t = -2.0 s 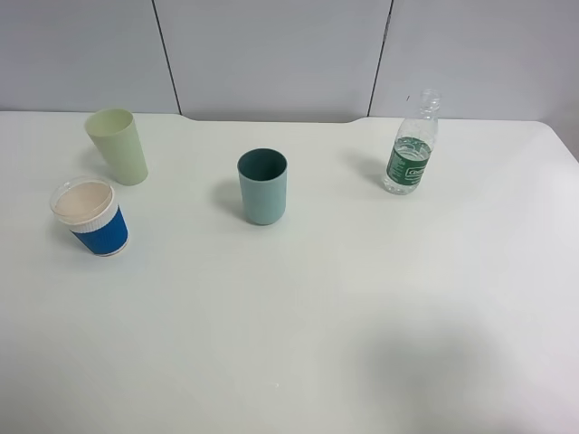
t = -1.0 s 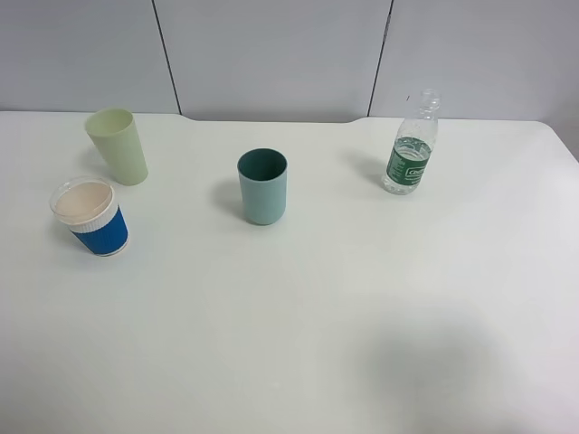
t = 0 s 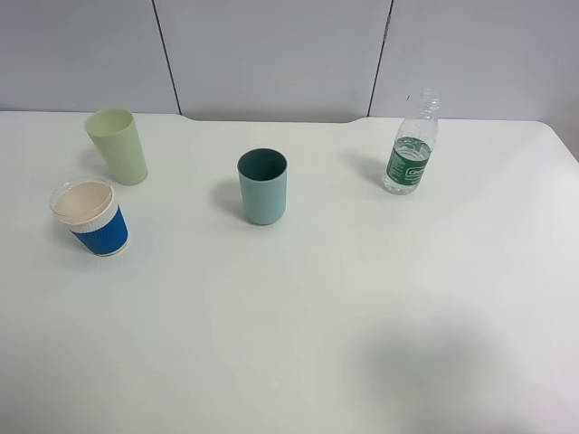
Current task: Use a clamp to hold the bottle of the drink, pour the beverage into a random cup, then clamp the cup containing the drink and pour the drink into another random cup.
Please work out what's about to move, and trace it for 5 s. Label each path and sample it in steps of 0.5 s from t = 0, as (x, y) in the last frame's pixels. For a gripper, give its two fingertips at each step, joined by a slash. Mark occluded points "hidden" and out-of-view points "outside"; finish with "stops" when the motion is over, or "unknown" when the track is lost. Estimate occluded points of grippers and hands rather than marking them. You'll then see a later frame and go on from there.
black robot gripper: outside outside outside outside outside (478, 140)/(481, 134) (432, 165)/(437, 159) (403, 178)/(414, 173) (394, 177)/(419, 171) (385, 175)/(423, 168) (375, 159)/(428, 148)

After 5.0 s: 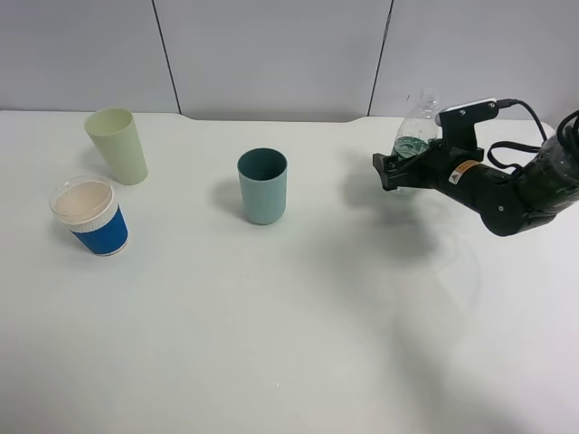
clear plastic bottle with green label: (413, 147) (409, 147) (408, 148) (412, 115) (381, 109) (347, 95) (321, 94) (305, 114) (307, 119) (311, 114) (316, 109)
black robot gripper: (375, 159)/(428, 148) (385, 160)/(419, 152) (385, 162)/(419, 153) (387, 136)/(421, 126) (359, 132)/(392, 119) (332, 121)/(362, 103) (314, 119)/(339, 97) (304, 135)/(324, 107) (309, 139)/(324, 107) (317, 134)/(327, 99) (325, 129)/(330, 92)

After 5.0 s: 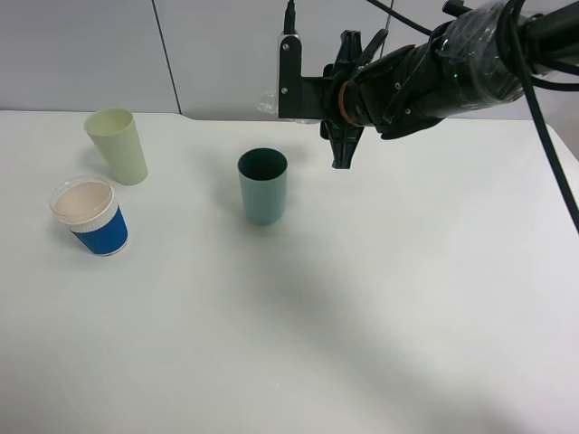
clear plastic bottle with green label: (316, 109) (320, 105) (322, 102) stops
black robot gripper: (325, 129)/(330, 92) (331, 124)/(330, 87) (334, 119)/(328, 83) (336, 117)/(328, 82) (338, 115)/(327, 80) (339, 113)/(326, 79) (340, 112)/(326, 79) (342, 110)/(324, 79) stops

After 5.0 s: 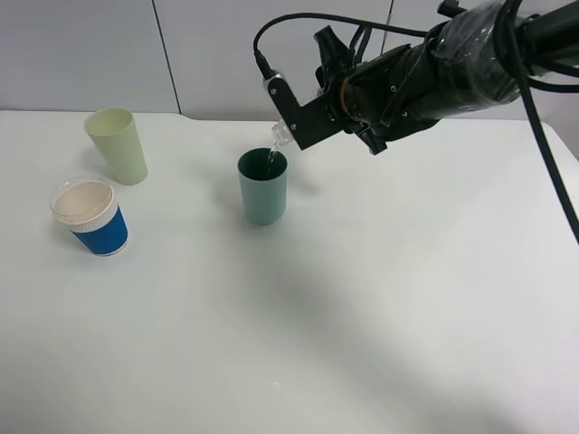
clear plastic bottle with green label: (323, 99) (321, 99) (322, 99) (322, 99) (315, 97) (308, 94) (304, 94) (301, 95) (304, 83) (323, 43) (361, 48)
black robot gripper: (341, 108)/(320, 78) (339, 107)/(318, 77) (340, 107)/(318, 77) (340, 105)/(317, 76) (333, 103)/(310, 74) (326, 101)/(303, 72) (322, 101)/(299, 72) (319, 101)/(295, 72) (317, 97)/(306, 64) (323, 72)/(341, 34) (350, 78)/(378, 48)

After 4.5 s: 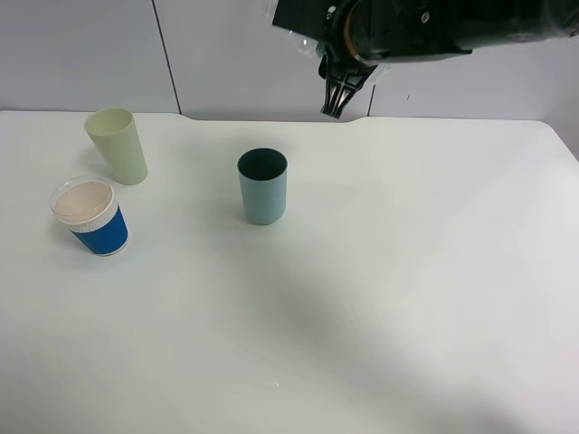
clear plastic bottle with green label: (324, 41) (362, 49) (401, 57) (439, 65) (420, 102) (398, 141) (393, 158) stops
black robot gripper: (324, 70)/(343, 32) (351, 79)/(379, 49) (377, 88)/(416, 66) (404, 97)/(453, 83) (390, 126)/(433, 115) (373, 156)/(411, 149) (369, 172)/(407, 164) (362, 174)/(411, 165) (354, 175)/(419, 162) (374, 125)/(446, 110) (422, 74)/(488, 58)

